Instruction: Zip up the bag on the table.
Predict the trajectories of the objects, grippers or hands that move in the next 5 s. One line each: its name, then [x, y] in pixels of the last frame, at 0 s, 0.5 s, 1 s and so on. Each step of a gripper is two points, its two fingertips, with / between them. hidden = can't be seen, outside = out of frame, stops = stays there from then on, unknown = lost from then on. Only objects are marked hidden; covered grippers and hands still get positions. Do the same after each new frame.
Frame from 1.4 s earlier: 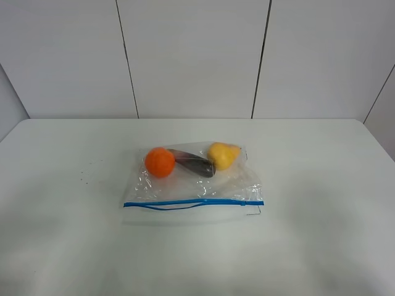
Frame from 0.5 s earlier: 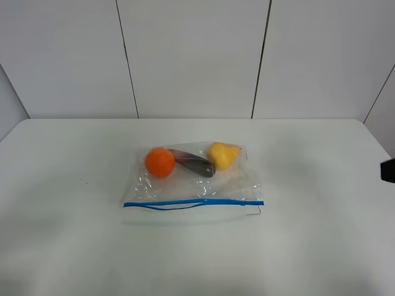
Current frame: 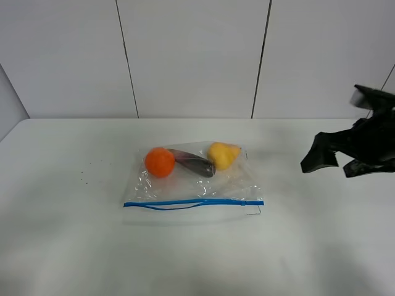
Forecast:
clear zip bag with blue zipper holding toy produce: [193, 175] [193, 175] [193, 175] [193, 175] [193, 174] [191, 172] [187, 166] [182, 159] [181, 154] stops
right gripper: [303, 172]/[346, 176] [278, 178]/[312, 185] [253, 184]/[277, 193] [244, 188]/[259, 196] [247, 191]/[256, 196] [249, 194]/[254, 196] [245, 184]/[247, 187] [234, 169]/[236, 173] [221, 151]/[223, 156] stops

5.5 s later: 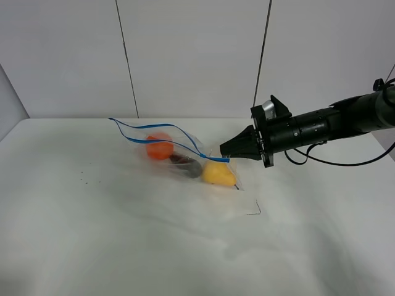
left gripper: outside [38, 90]/[56, 140] [98, 103]/[110, 151] [158, 116]/[164, 162] [198, 132]/[200, 169] [199, 149]/[199, 160] [202, 154]/[202, 157] [202, 156]/[202, 159] [199, 154]/[199, 157] [186, 142]/[186, 145] [164, 128]/[164, 131]

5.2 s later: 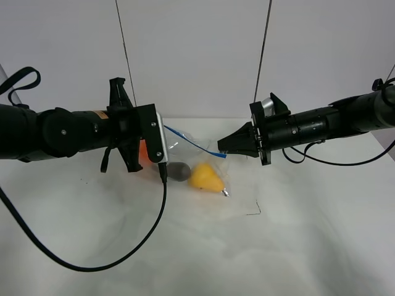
left gripper: [153, 121]/[154, 125] [128, 120]/[129, 123] [107, 119]/[108, 123] [98, 121]/[98, 129] [88, 122]/[88, 135] [73, 133]/[81, 144] [51, 155]/[77, 155] [25, 171]/[59, 170] [12, 179]/[47, 179] [1, 187]/[36, 187] outside

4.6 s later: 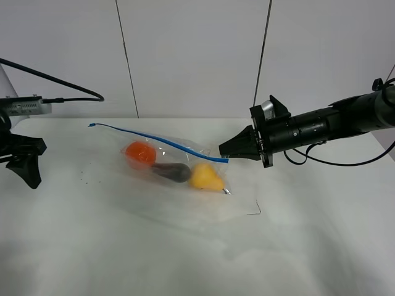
clear zip bag with blue zipper holding toy produce: [169, 159] [169, 160] [169, 160] [169, 160] [169, 160] [169, 160] [160, 189] [152, 210] stops
right gripper: [220, 151]/[222, 156] [220, 151]/[222, 156] [220, 151]/[222, 156] [220, 151]/[222, 156] [220, 151]/[222, 156] [220, 151]/[222, 156] [231, 149]/[248, 156] [246, 146]/[275, 154] [269, 143]/[302, 145] [293, 140]/[329, 138] [326, 190]/[365, 189]

